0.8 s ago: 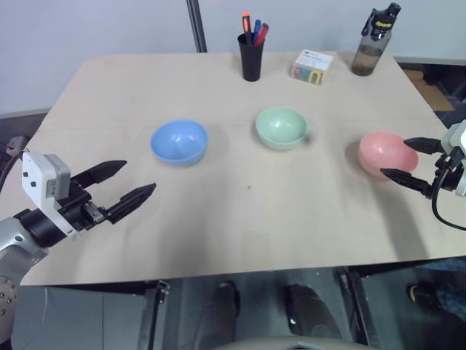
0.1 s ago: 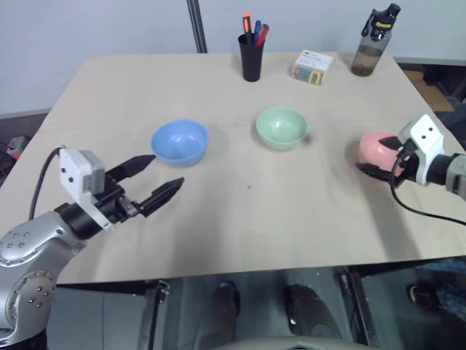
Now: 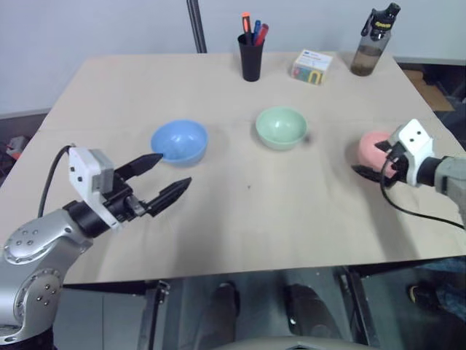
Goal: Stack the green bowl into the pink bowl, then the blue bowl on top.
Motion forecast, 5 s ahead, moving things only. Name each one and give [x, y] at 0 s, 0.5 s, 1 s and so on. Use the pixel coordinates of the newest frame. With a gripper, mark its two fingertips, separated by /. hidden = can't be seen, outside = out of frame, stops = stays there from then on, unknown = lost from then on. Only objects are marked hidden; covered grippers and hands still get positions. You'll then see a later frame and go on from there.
pink bowl: [387, 155] [387, 153] [325, 170] [286, 181] [277, 183] [275, 184] [275, 184] [279, 186] stops
green bowl: [281, 128] [281, 128] [281, 128] [281, 128] [279, 128] [276, 128] [282, 114] [285, 154] [284, 182] stops
blue bowl: [180, 142] [180, 142] [180, 142] [180, 142] [178, 143] [174, 144] [173, 144] [177, 143] [180, 142] [181, 141] [213, 137]
left gripper: [163, 155]/[191, 178] [181, 156]/[208, 183] [177, 158]/[205, 183] [177, 160]/[206, 185] [178, 160]/[207, 187] [173, 166]/[204, 192] [168, 165]/[200, 190] [150, 151]/[186, 172] [154, 143]/[180, 163] [176, 149]/[188, 165] [214, 156]/[221, 166]
right gripper: [374, 144]/[351, 166] [363, 153]/[352, 162] [313, 182]/[306, 190] [278, 189]/[272, 213] [281, 150]/[278, 184] [279, 134]/[279, 155] [282, 131]/[280, 141] [279, 153]/[282, 175] [275, 149]/[273, 185] [282, 133]/[272, 171] [307, 141]/[293, 176]

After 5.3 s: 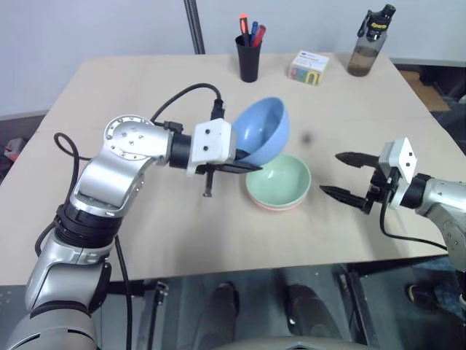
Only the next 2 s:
blue bowl: [260, 132] [276, 147] [281, 163] [283, 177] [282, 176]
left gripper: [253, 155]/[262, 168] [264, 166]/[273, 182] [272, 168]/[274, 189] [253, 147]/[255, 176] [210, 129]/[226, 153]
right gripper: [335, 156]/[319, 187] [366, 164]/[350, 201] [384, 154]/[370, 194] [386, 155]/[374, 195] [386, 158]/[376, 198]

